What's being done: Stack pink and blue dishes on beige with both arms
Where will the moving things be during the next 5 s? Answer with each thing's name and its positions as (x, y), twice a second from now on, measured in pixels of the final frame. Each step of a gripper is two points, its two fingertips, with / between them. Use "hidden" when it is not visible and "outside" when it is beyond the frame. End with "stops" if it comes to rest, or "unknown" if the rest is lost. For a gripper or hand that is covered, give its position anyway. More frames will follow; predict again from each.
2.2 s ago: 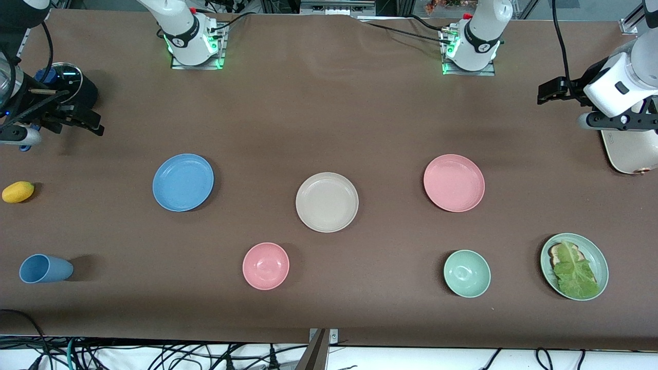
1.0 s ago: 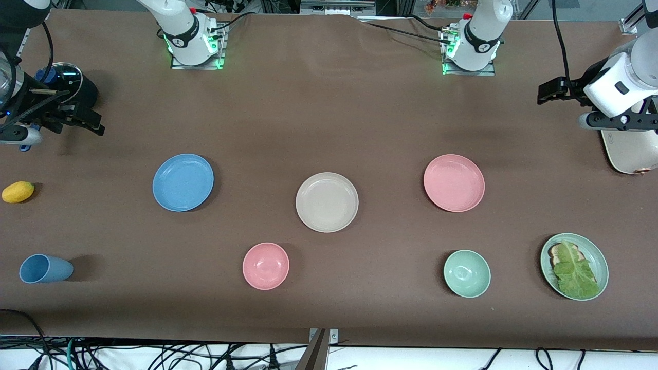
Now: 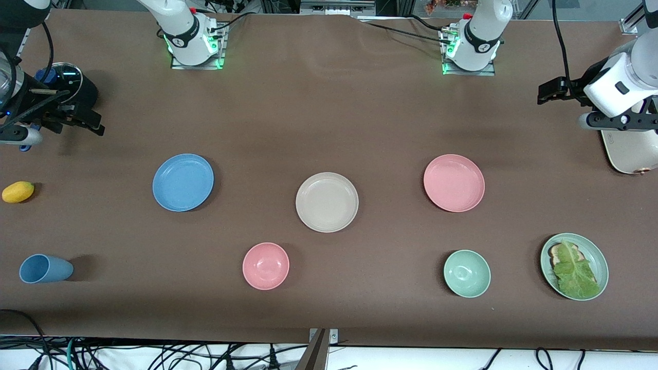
robot's left gripper: (540, 100)/(580, 102) (540, 100)/(580, 102) (540, 100)/(580, 102) (541, 100)/(581, 102) (541, 100)/(581, 102) (534, 109)/(573, 111) (513, 149)/(549, 152) (503, 161)/(537, 164) (478, 190)/(507, 191) (479, 193)/(506, 194) (482, 183)/(509, 186)
robot's right gripper: (62, 130)/(101, 132) (62, 130)/(101, 132) (62, 130)/(101, 132) (62, 130)/(101, 132) (56, 128)/(95, 130) (54, 127)/(93, 130) (50, 124)/(89, 127) stops

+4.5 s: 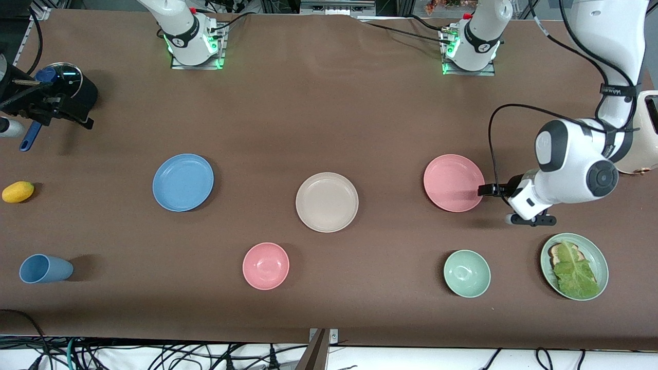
pink plate: (453, 183) (453, 183) (453, 183) (453, 183) (453, 183) (453, 183) (451, 183) (448, 184) (447, 185) (440, 189) (415, 190)
robot's left gripper: (480, 192)/(506, 194) (482, 183)/(509, 185) (476, 183)/(501, 186) (469, 184)/(494, 189) (466, 185)/(490, 191) (464, 186)/(487, 191) (466, 188)/(480, 191) (473, 190)/(475, 190) (474, 192)/(475, 192) (476, 195)/(478, 196) (443, 194)/(445, 195)

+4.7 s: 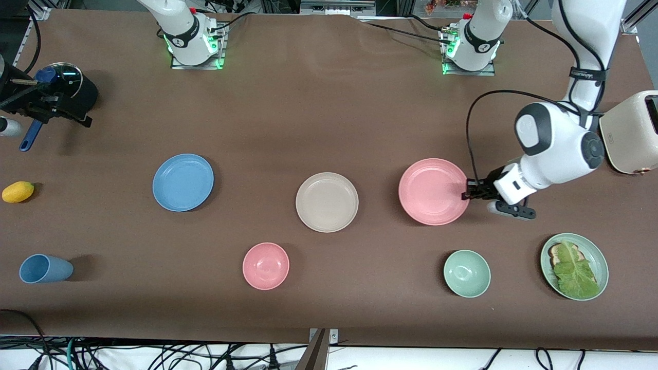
pink plate: (434, 191) (397, 190) (360, 189) (340, 190) (331, 194) (331, 200) stops
robot's left gripper: (464, 197)/(466, 197) (424, 191)/(426, 191) (384, 189)/(386, 189) (360, 186)/(362, 185) (357, 191)/(359, 190) (358, 195)/(360, 195) (356, 198)/(361, 197) (356, 203)/(372, 201) (394, 205)/(416, 203) (442, 212)/(471, 212) (496, 216)/(524, 214)
robot's right gripper: (50, 120)/(88, 124) (50, 120)/(88, 123) (50, 119)/(88, 123) (50, 119)/(88, 122) (50, 118)/(88, 122) (50, 118)/(88, 122) (59, 120)/(97, 123) (88, 143)/(121, 147) (118, 162)/(146, 166) (136, 173)/(157, 177) (149, 177)/(162, 180)

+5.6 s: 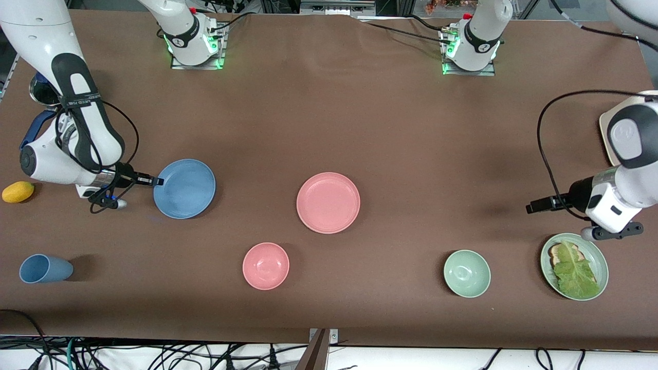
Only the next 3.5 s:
blue plate: (184, 188) (239, 198) (294, 208) (317, 205) (328, 201) stops
robot's left gripper: (528, 208)/(557, 204) (526, 155)/(557, 155) (556, 134)/(594, 135) (564, 97)/(603, 99) (561, 80)/(601, 83) (551, 88)/(591, 91) (548, 95)/(589, 98) (547, 95)/(588, 99)
robot's right gripper: (160, 181)/(161, 182) (172, 188)/(174, 189) (258, 193)/(260, 193) (299, 192)/(300, 192) (297, 185)/(299, 185) (261, 189)/(281, 194) (174, 183)/(208, 184) (67, 147)/(106, 151)

